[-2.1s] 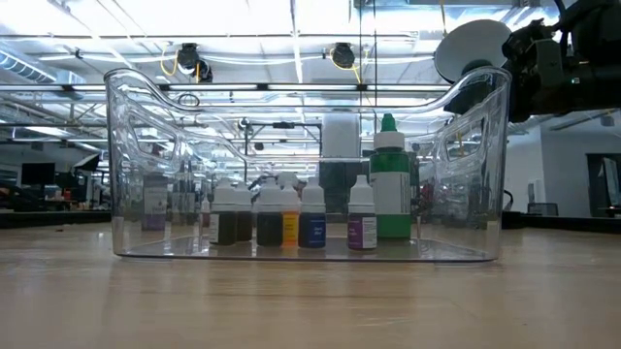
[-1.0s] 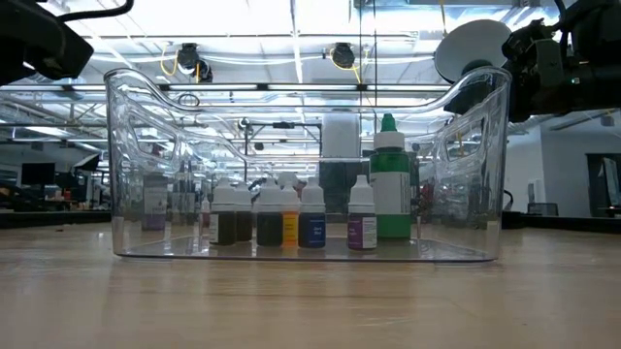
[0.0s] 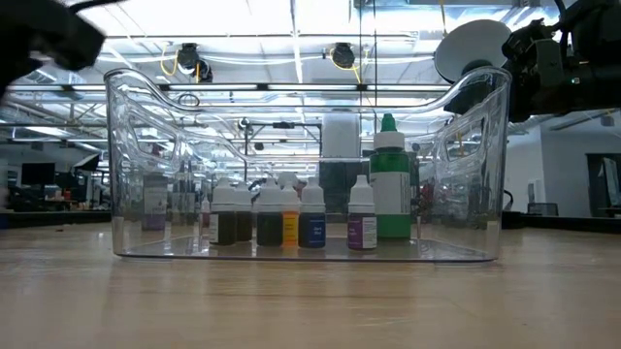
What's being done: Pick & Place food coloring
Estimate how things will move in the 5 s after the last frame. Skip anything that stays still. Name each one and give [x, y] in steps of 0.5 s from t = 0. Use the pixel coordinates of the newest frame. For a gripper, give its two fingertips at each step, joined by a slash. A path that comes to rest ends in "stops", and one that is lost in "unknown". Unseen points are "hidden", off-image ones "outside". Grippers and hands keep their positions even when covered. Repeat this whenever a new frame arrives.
large blue food coloring bottle: [1, 194] [127, 65] [190, 60] [210, 139] [215, 170] [215, 179] stops
large violet food coloring bottle: [154, 193] [154, 193] [154, 193] [154, 193] [154, 193] [154, 193] [154, 193] [154, 193] [154, 193] [152, 193] [154, 178]
robot's left gripper: outside [117, 3]/outside [221, 73]/[231, 61] [217, 137]/[226, 134] [209, 164]/[217, 166] [207, 161]/[220, 163] [188, 67]/[205, 63] [148, 119]/[172, 125] [144, 167]/[167, 171] [138, 195]/[159, 199] [144, 196]/[159, 199]

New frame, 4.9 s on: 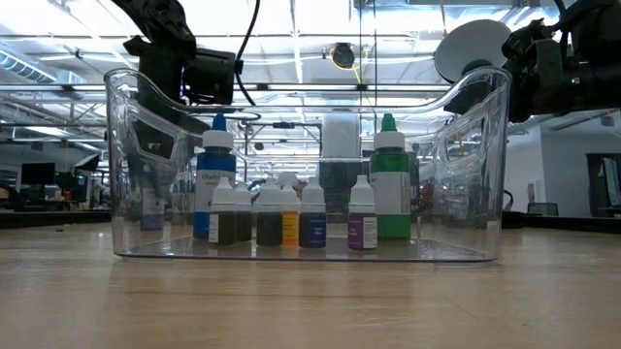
large violet food coloring bottle: [152, 193] [159, 120] [187, 51] [194, 36] [176, 92] [177, 133] [179, 162] stops
robot's left gripper: [141, 196]/[160, 200] [166, 173]/[176, 174] [221, 2]/outside [189, 44]/[197, 22] [180, 110]/[189, 99] [173, 153]/[183, 149] [178, 161]/[197, 150] [214, 72]/[235, 40] [184, 62]/[206, 56] [182, 122]/[204, 118] [177, 170]/[197, 167]

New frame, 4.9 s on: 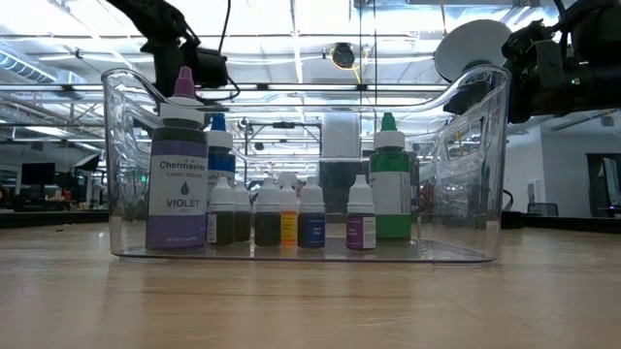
robot's left gripper: [174, 165]/[194, 162] [175, 181]/[195, 178] [174, 191]/[194, 189] [175, 199]/[195, 197] [183, 198]/[202, 196] [176, 197]/[195, 196] [177, 196]/[196, 196] [182, 195]/[194, 195] [232, 85]/[239, 74] outside [406, 14]/outside

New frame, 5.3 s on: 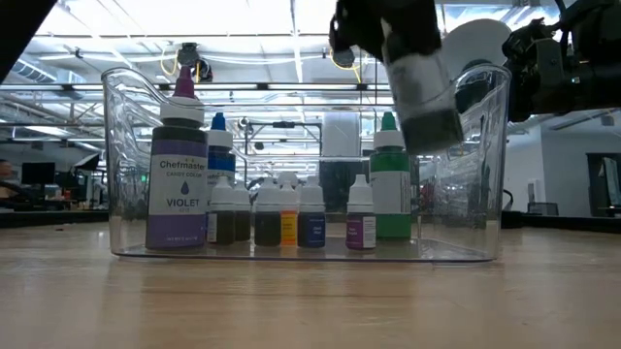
large black food coloring bottle: [416, 76] [421, 151] [427, 168] [438, 169] stops
robot's left gripper: [421, 73]/[434, 52] [423, 144]/[437, 133] [438, 156]/[462, 139] [444, 77]/[474, 40] outside outside outside [183, 26]/[167, 8] [177, 70]/[164, 54] [176, 104]/[164, 90] [176, 102]/[165, 89]
robot's right gripper: [450, 105]/[447, 110] [450, 106]/[447, 110] [450, 105]/[447, 110] [450, 105]/[447, 110] [450, 107]/[447, 111] [450, 108]/[447, 112] [449, 104]/[447, 108] [447, 86]/[445, 93] [448, 88]/[445, 95] [448, 90]/[445, 96] [382, 19]/[382, 27]

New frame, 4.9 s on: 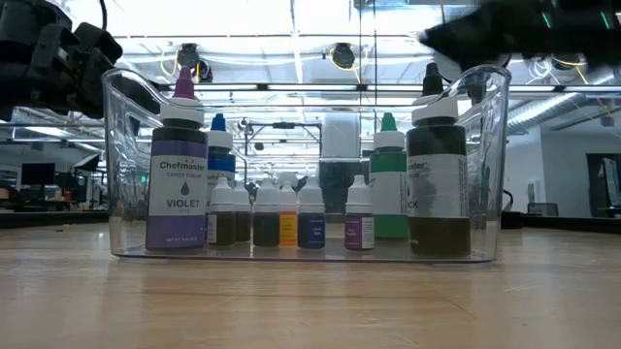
small orange food coloring bottle: hidden hidden hidden hidden hidden hidden hidden hidden hidden [296, 158] [304, 120]
robot's right gripper: [416, 21]/[414, 30] [313, 111]/[315, 111] [301, 188]/[303, 183] [297, 206]/[299, 200] [295, 204]/[297, 200] [298, 209]/[300, 205] [300, 209]/[302, 206] [298, 208]/[300, 205] [295, 205]/[295, 204] [302, 119]/[301, 119] [305, 90]/[303, 91]

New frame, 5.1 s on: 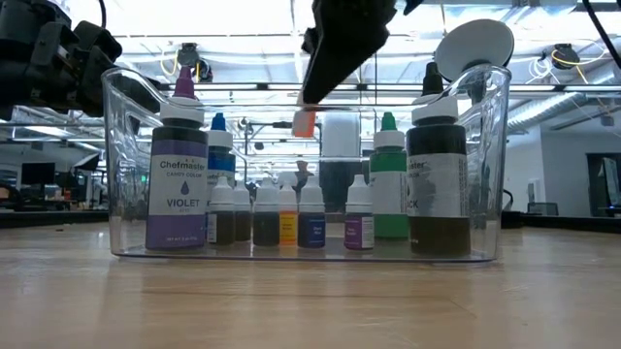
small orange food coloring bottle: [306, 112] [330, 163] [334, 211] [328, 212] [322, 213] stops
robot's right gripper: [308, 99]/[306, 100] [334, 147]/[331, 149] [352, 195]/[349, 196] [349, 184]/[339, 189] [307, 93]/[304, 99] [249, 44]/[256, 47] [264, 167]/[270, 166] [261, 191]/[267, 189] [258, 202]/[264, 201] [254, 200]/[260, 200] [255, 209]/[261, 210]

